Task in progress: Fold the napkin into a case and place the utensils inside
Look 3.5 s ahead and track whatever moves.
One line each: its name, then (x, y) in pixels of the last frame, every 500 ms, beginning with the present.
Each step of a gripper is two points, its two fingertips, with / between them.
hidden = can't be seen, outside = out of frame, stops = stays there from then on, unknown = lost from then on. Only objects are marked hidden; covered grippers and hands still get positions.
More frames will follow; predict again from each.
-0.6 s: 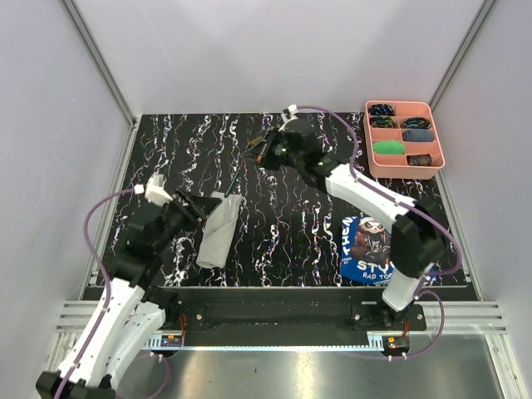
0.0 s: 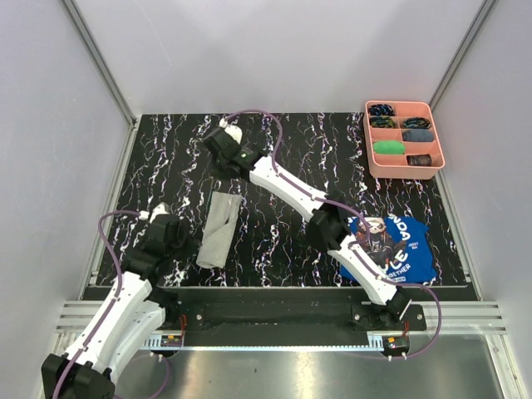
robot's left gripper: (200, 243)/(200, 243) (204, 253)/(204, 253) (205, 255)/(205, 255) (205, 255)/(205, 255) (205, 255)/(205, 255) (205, 254)/(205, 254) (196, 223)/(211, 215) (239, 224)/(259, 225)
robot's right gripper: (215, 176)/(215, 176) (221, 186)/(221, 186) (221, 194)/(221, 194) (218, 211)/(218, 211) (219, 216)/(219, 216) (217, 219)/(224, 220) (214, 191)/(241, 190) (294, 224)/(322, 222)

